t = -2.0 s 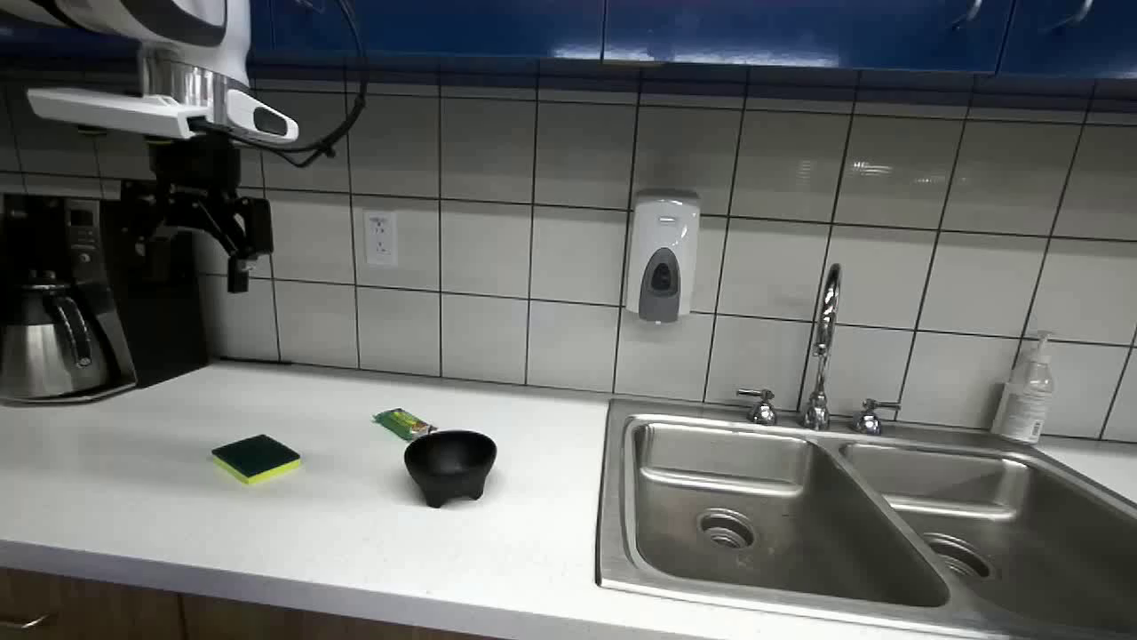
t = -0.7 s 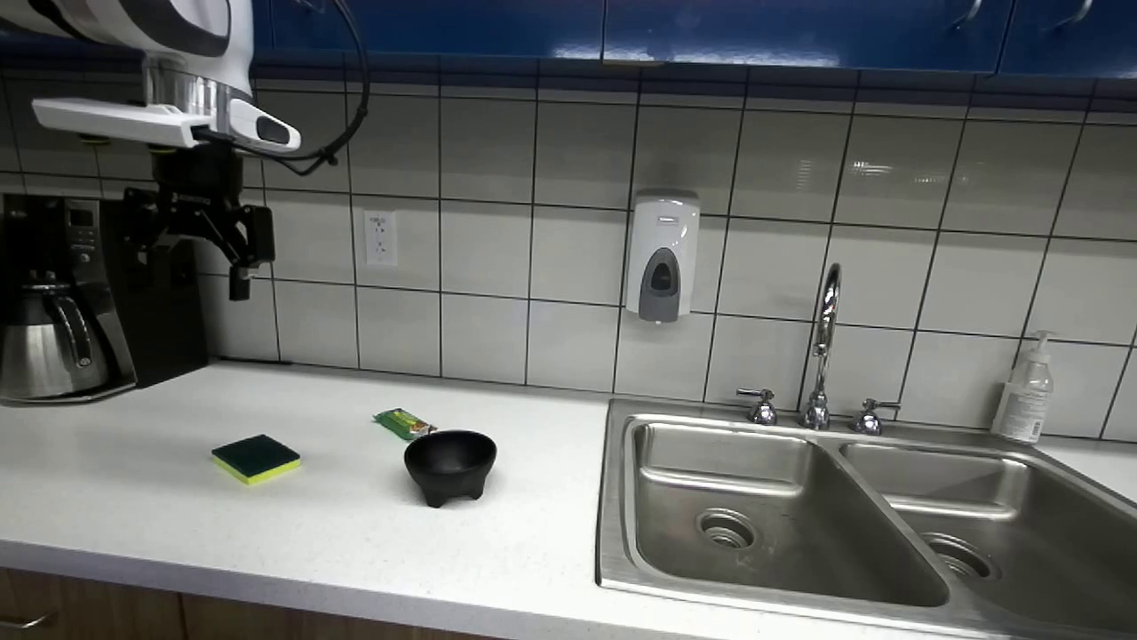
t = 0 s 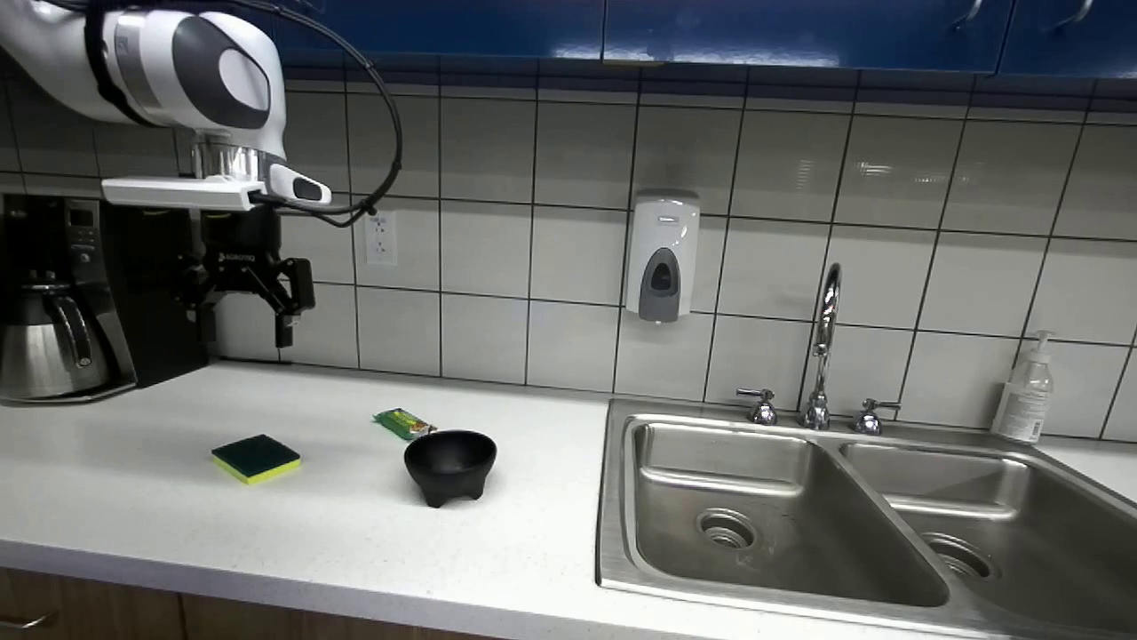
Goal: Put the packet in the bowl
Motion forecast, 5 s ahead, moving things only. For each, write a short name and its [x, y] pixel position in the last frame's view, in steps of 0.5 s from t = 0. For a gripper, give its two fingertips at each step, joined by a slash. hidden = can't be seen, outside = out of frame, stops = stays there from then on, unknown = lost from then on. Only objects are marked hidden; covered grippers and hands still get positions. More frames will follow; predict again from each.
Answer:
gripper: [284, 345]/[210, 341] [321, 364]/[249, 364] [361, 367]/[293, 368] [398, 370]/[338, 375] [420, 379]/[368, 388] [425, 389]/[381, 401] [430, 396]/[388, 409] [431, 399]/[389, 412] [426, 406]/[384, 418] stops

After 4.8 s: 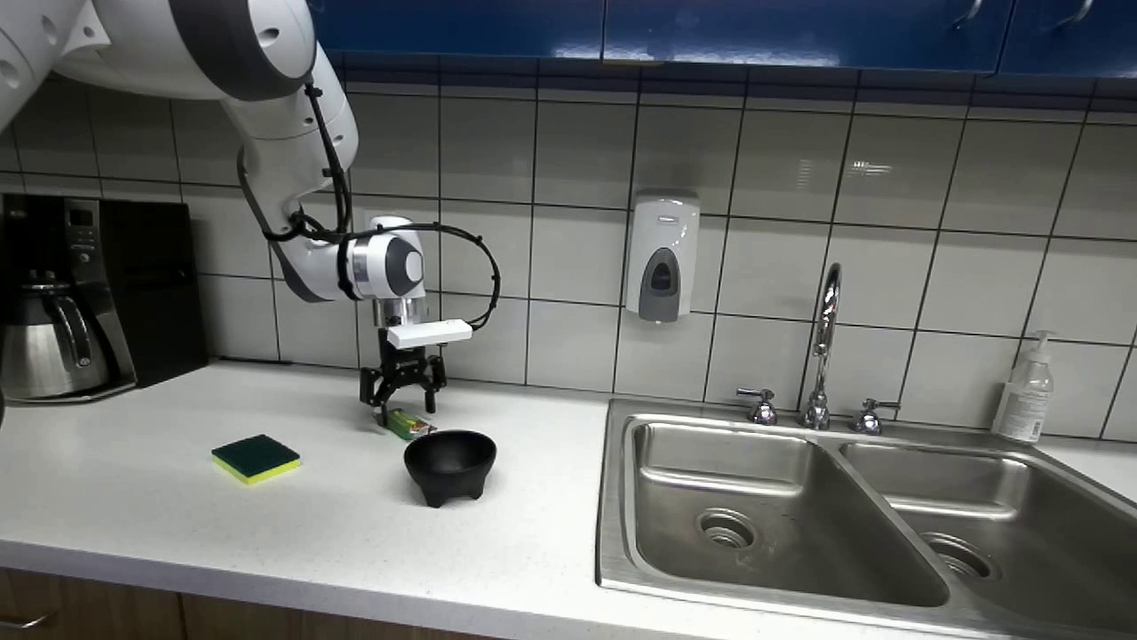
green snack packet: [405, 425] [405, 425] [405, 425] [406, 424] [409, 417] [412, 403] [415, 388] [419, 389] [424, 401] [426, 413] [439, 418]
gripper: [429, 414]/[386, 427] [429, 414]/[387, 427] [428, 417]/[385, 430] [419, 426]/[397, 433] [418, 424]/[400, 430] [422, 401]/[403, 407] [424, 386]/[404, 392] [433, 393]/[411, 400] [440, 404]/[416, 411] [439, 418]/[414, 424] [452, 422]/[426, 428]

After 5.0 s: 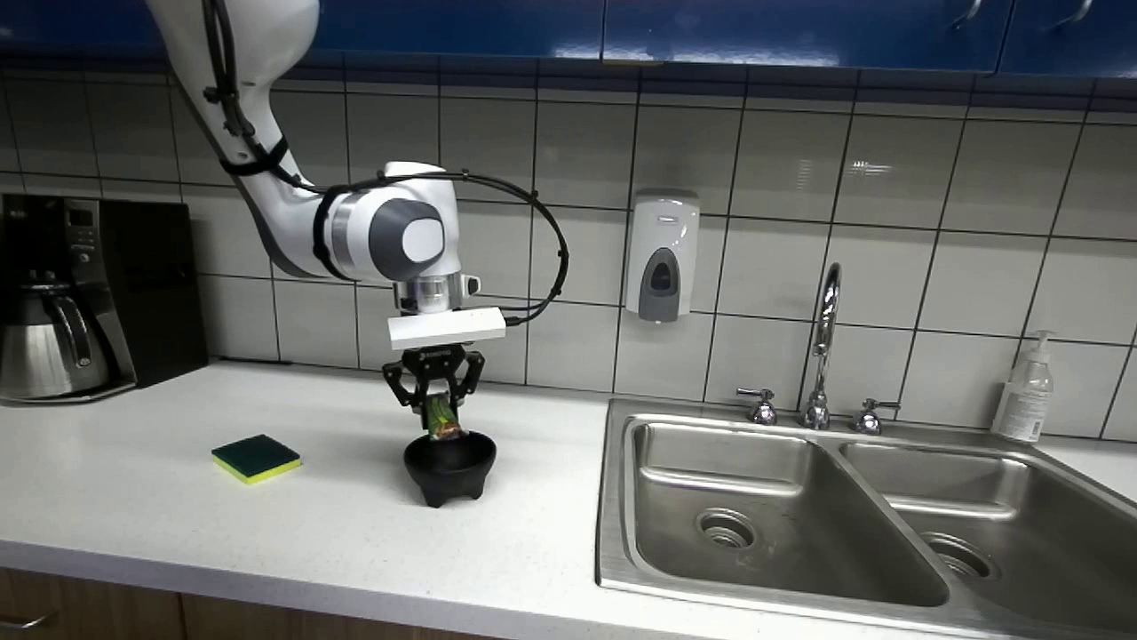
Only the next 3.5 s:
green snack packet: [439, 418] [454, 426] [451, 433] [448, 440] stops
gripper: [452, 422]/[426, 428] [466, 430]/[440, 436] [462, 435]/[436, 442] [469, 426]/[415, 439] [459, 408]/[399, 423] [450, 387]/[387, 401] [418, 408]/[347, 418] [386, 418]/[307, 429]

